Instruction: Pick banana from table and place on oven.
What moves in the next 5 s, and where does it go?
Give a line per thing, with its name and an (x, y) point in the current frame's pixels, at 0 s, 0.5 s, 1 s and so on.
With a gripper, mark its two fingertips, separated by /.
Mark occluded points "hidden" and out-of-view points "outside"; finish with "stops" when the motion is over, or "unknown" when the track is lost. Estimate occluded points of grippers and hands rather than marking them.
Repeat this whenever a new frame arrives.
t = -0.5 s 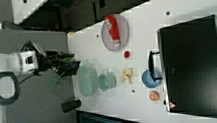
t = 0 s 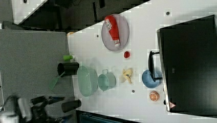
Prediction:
plush peeled banana: (126, 75) (126, 75) (126, 75) (126, 75) (126, 75) (126, 75) (122, 73) (118, 70) (100, 70) (80, 70) (93, 72)
black robot gripper: (64, 99)/(72, 116) (84, 88)/(92, 103) (103, 78)/(111, 90) (112, 71)/(120, 82) (118, 67)/(126, 76) (123, 73)/(130, 81) (121, 71)/(127, 77) (118, 70)/(124, 73) (99, 69)/(106, 73) (79, 69)/(87, 74) (92, 71)/(101, 76)

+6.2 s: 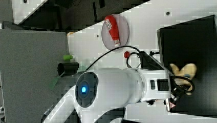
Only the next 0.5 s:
plush peeled banana: (182, 78) (195, 81)
black robot gripper: (180, 79)/(189, 87) (168, 73)/(180, 88)

